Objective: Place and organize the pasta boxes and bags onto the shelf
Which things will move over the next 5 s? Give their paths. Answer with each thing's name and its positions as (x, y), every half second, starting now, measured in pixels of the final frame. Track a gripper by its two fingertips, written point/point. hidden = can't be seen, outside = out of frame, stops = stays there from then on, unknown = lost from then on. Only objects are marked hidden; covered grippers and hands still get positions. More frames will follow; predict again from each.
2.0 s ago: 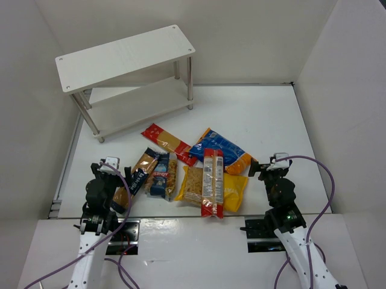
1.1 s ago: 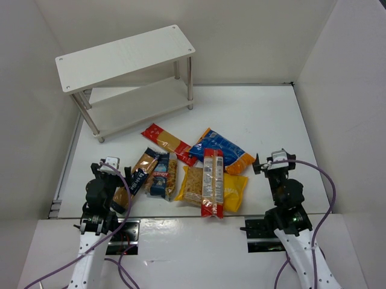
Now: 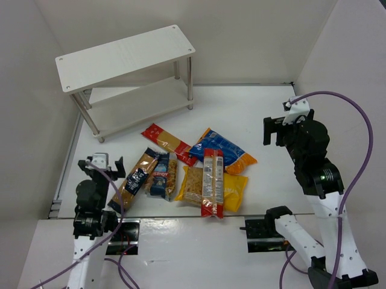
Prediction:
dark blue spaghetti bag: (134, 181) (134, 181) (134, 181) (134, 181) (134, 181) (133, 179) (132, 175) (134, 168) (139, 155) (136, 150) (137, 135)
robot's left gripper: (98, 155)/(121, 156) (27, 112)/(68, 111) (110, 137)/(131, 144) (122, 143)/(139, 155) (130, 148)/(146, 160) (141, 149)/(155, 160) (150, 156)/(156, 161) (150, 142)/(154, 145) (142, 139)/(146, 142) (132, 123)/(136, 126) (124, 109)/(127, 112)
robot's right gripper: (266, 125)/(292, 121) (260, 116)/(284, 110) (246, 131)/(267, 124) (241, 132)/(260, 125) (239, 135)/(258, 128) (238, 136)/(257, 129) (238, 136)/(256, 128) (237, 135)/(256, 128) (234, 137)/(253, 127) (207, 153)/(219, 136) (182, 144)/(191, 124)

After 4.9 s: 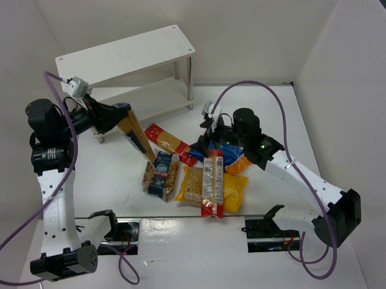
dark blue spaghetti bag: (138, 137) (134, 127) (130, 118) (127, 114) (128, 114) (141, 125) (155, 130) (169, 121) (173, 115) (183, 107) (173, 97)
robot's left gripper: (124, 110)/(127, 112) (121, 102)/(123, 104) (108, 88)/(111, 88) (108, 85)/(110, 85) (108, 85)/(110, 85) (111, 93)/(114, 93) (100, 103)/(115, 105) (83, 126)/(105, 129) (78, 139)/(104, 141) stops
robot's right gripper: (190, 146)/(200, 126) (163, 140)/(171, 119) (152, 144)/(157, 124) (143, 141)/(149, 122) (137, 138)/(141, 123) (139, 143)/(141, 136) (167, 147)/(169, 140) (179, 135)/(182, 129) (180, 129)/(184, 124) (188, 121)/(193, 118) (177, 110)/(182, 107)

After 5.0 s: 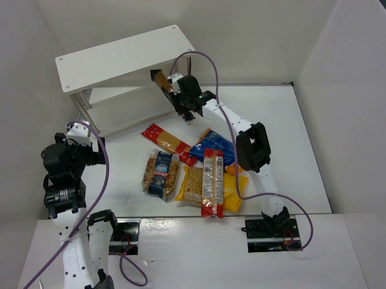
dark blue spaghetti bag: (173, 96) (177, 110) (180, 108) (177, 101) (170, 102) (167, 105) (169, 104) (164, 94) (166, 94) stops
robot's right gripper: (177, 110)/(181, 107) (181, 122)/(186, 119) (185, 120)/(190, 117) (183, 115)/(187, 112) (178, 112)/(183, 108) (177, 112)/(181, 108) (179, 113)/(182, 109) (173, 101)/(177, 97) (174, 103)/(178, 99) (174, 104)/(178, 100) (174, 104)/(181, 97)

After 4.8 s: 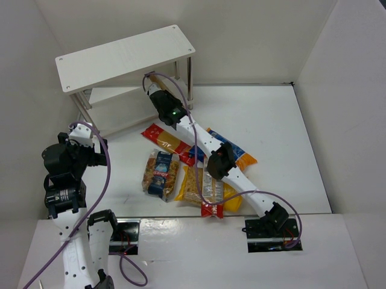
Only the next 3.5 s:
robot's right gripper: (176, 104)/(179, 100) (174, 104)/(182, 96) (168, 105)/(177, 97) (159, 110)/(168, 101) (152, 120)/(162, 108) (187, 150)/(200, 137) (254, 133)/(273, 131) (257, 135)/(277, 134)

